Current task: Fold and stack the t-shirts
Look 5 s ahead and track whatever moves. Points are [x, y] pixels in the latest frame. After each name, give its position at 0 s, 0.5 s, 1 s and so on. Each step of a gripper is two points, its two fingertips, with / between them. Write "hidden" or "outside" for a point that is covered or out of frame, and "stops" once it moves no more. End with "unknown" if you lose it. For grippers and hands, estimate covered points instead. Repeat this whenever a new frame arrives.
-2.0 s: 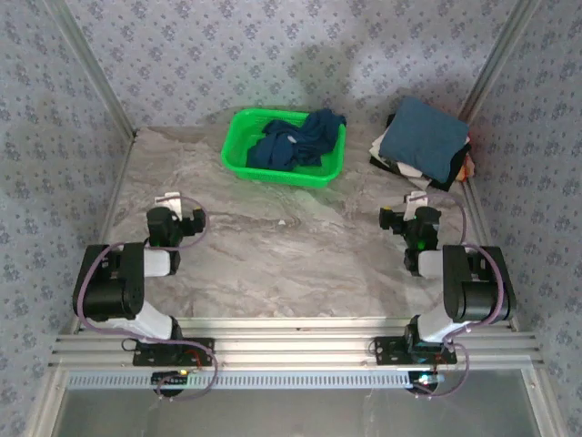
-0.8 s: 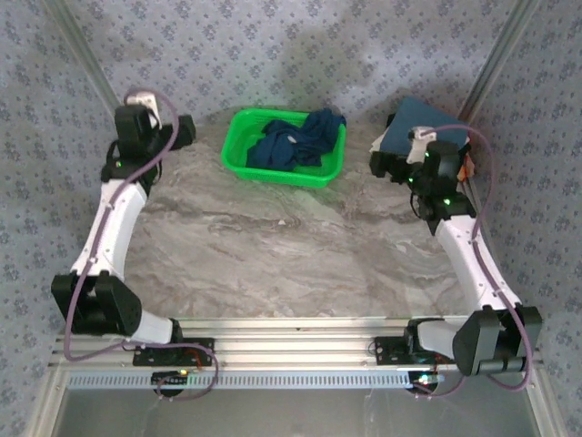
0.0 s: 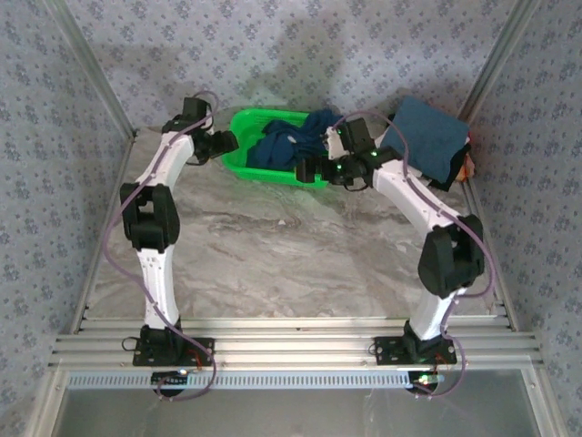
green plastic basket: [284, 147] [286, 165] [289, 188] [268, 192] [173, 179] [167, 172] [162, 165] [159, 160] stops
navy t-shirt with cartoon print: [296, 142] [296, 167] [296, 193] [283, 185] [366, 60] [343, 118] [319, 176] [301, 222] stops
robot's left gripper: [215, 156]/[233, 148] [223, 176]/[227, 174] [226, 205]/[229, 203] [210, 222]/[213, 219] [153, 227]/[154, 223] [146, 229]/[145, 225] [165, 219]/[156, 192] [202, 193]/[216, 163] [209, 237]/[229, 214] [243, 252]/[262, 240] [233, 241]/[251, 227]
robot's right gripper: [300, 175]/[326, 177] [292, 151]/[317, 159] [279, 178]/[305, 184] [280, 158]/[282, 159] [392, 27]/[392, 28] [328, 142]/[330, 143] [307, 153]/[320, 162] [330, 197]/[349, 202] [296, 249]/[314, 247] [302, 244]/[320, 241] [302, 236]/[324, 232]

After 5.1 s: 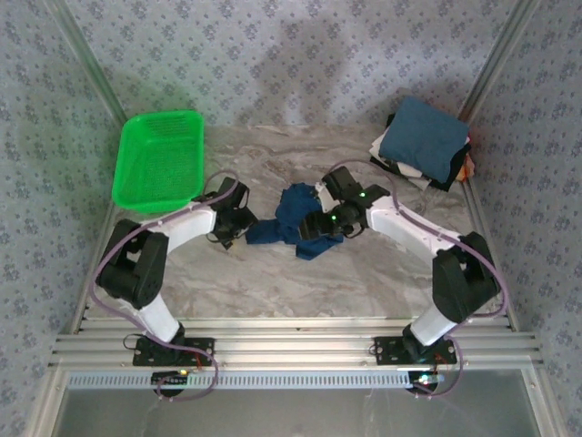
navy t-shirt with cartoon print: [300, 222] [300, 222] [300, 222] [300, 222] [300, 222] [300, 222] [300, 222] [299, 221] [289, 205] [283, 169] [293, 161]
robot's left gripper: [235, 240]/[251, 225] [239, 237]/[247, 231] [262, 216]/[262, 216] [255, 212]/[256, 211] [240, 223]/[255, 211] [240, 229]/[255, 218] [244, 229]/[253, 225] [259, 226]/[259, 226] [231, 168]/[231, 168] [164, 103]/[164, 103] [133, 59]/[133, 59]
robot's right gripper: [305, 234]/[326, 231] [306, 240]/[327, 238] [303, 250]/[322, 246] [297, 269]/[314, 260] [293, 260]/[308, 251] [300, 255]/[304, 252] [302, 253]/[304, 251] [306, 249]/[307, 249] [326, 187]/[326, 187] [393, 123]/[393, 123] [442, 81]/[442, 82]

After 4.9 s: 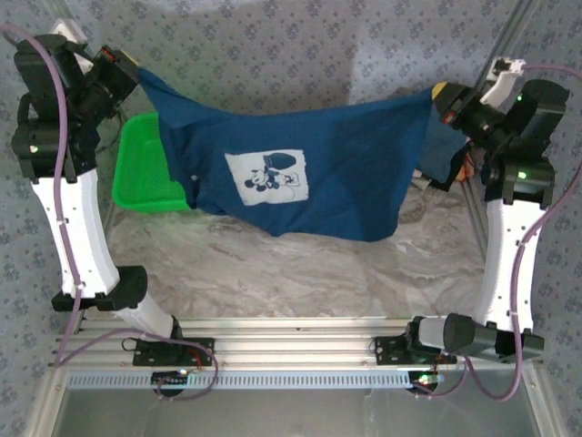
navy t-shirt with cartoon print: [293, 164] [295, 148] [306, 129] [314, 119] [300, 132] [307, 102] [313, 72] [320, 69] [327, 179] [304, 208] [294, 222]
robot's left gripper: [126, 62]/[126, 62] [173, 40]/[173, 40] outside [162, 37]/[162, 37] [128, 11]/[128, 11] [183, 11]/[183, 11] outside outside [209, 190]/[209, 190] [180, 250]/[180, 250] [181, 283]/[181, 283]
robot's right gripper: [437, 89]/[437, 89] [433, 70]/[433, 70] [465, 19]/[465, 19] [472, 81]/[472, 82] [485, 45]/[485, 46] [455, 19]/[455, 19] outside [487, 2]/[487, 3] [421, 169]/[421, 169] [400, 235]/[400, 236] [394, 271]/[394, 272]

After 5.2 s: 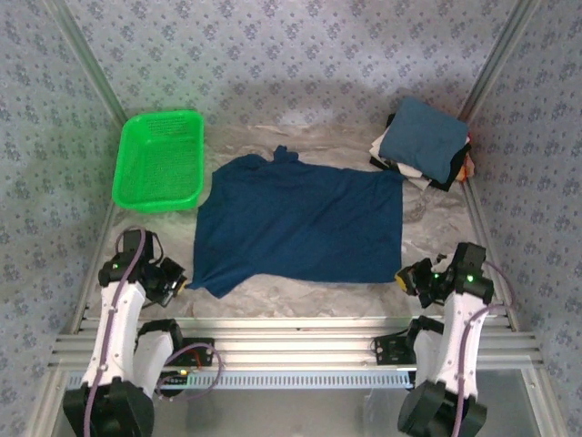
navy t-shirt with cartoon print: [293, 223] [296, 235] [299, 229] [301, 225] [302, 224] [303, 224] stops
robot's left gripper: [182, 284]/[182, 284] [185, 292]/[185, 292] [183, 249]/[183, 249] [187, 220]/[187, 220] [203, 207]/[203, 207] [211, 197]/[211, 197] [214, 194]/[214, 194] [214, 193]/[214, 193] [215, 187]/[215, 187] [221, 183]/[221, 183] [212, 187]/[235, 174]
robot's right gripper: [396, 277]/[397, 278] [405, 299]/[405, 300] [409, 285]/[410, 285] [411, 271]/[412, 272] [412, 268]/[413, 268] [412, 268]/[413, 268] [413, 267]/[414, 267] [414, 262]/[414, 263] [412, 256]/[413, 257] [411, 256]/[412, 257] [405, 230]/[425, 255]

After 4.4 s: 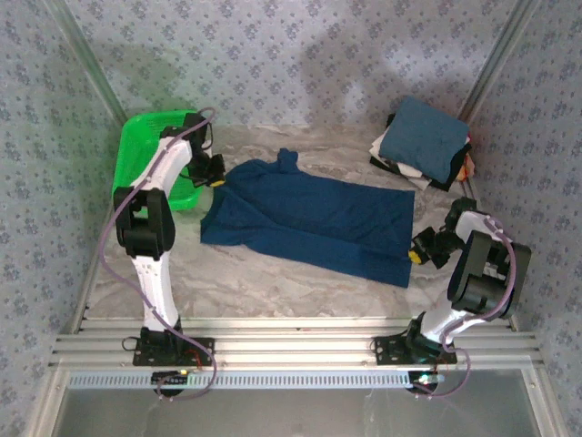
robot's left gripper: [220, 183]/[220, 183] [215, 184]/[236, 173] [200, 240]/[219, 226] [200, 240]/[212, 231] [204, 237]/[205, 237] [188, 244]/[197, 241] [213, 228]/[225, 219] [223, 234]/[233, 223] [227, 228]/[230, 223] [229, 223]/[229, 223] [238, 204]/[238, 204]
robot's right gripper: [411, 257]/[412, 257] [406, 234]/[424, 259] [385, 257]/[407, 282] [370, 253]/[393, 276] [361, 252]/[385, 273] [360, 250]/[384, 271] [358, 247]/[384, 266] [342, 240]/[369, 254] [328, 239]/[356, 249] stops

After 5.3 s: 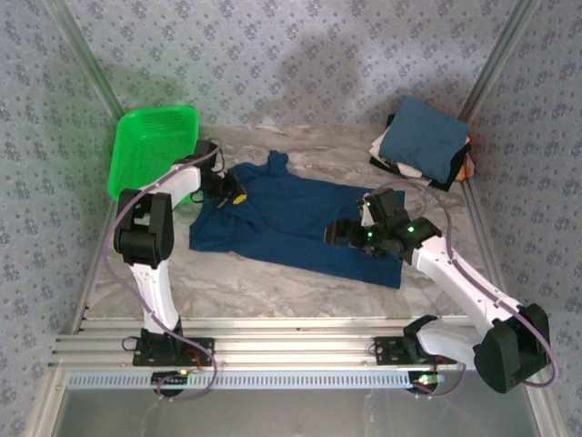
robot's left gripper: [244, 198]/[244, 198] [251, 197]/[251, 197] [258, 195]/[258, 195] [264, 188]/[264, 188] [267, 194]/[267, 194] [249, 184]/[272, 174] [213, 225]/[221, 217] [204, 232]/[204, 232] [199, 231]/[199, 231] [188, 224]/[203, 210] [208, 184]/[227, 168]
robot's right gripper: [329, 237]/[358, 245] [331, 240]/[360, 248] [332, 244]/[360, 251] [332, 245]/[361, 253] [333, 248]/[361, 257] [340, 253]/[370, 265] [357, 256]/[384, 273] [373, 261]/[392, 272] [375, 260]/[394, 270] [371, 244]/[402, 258] [355, 206]/[385, 221]

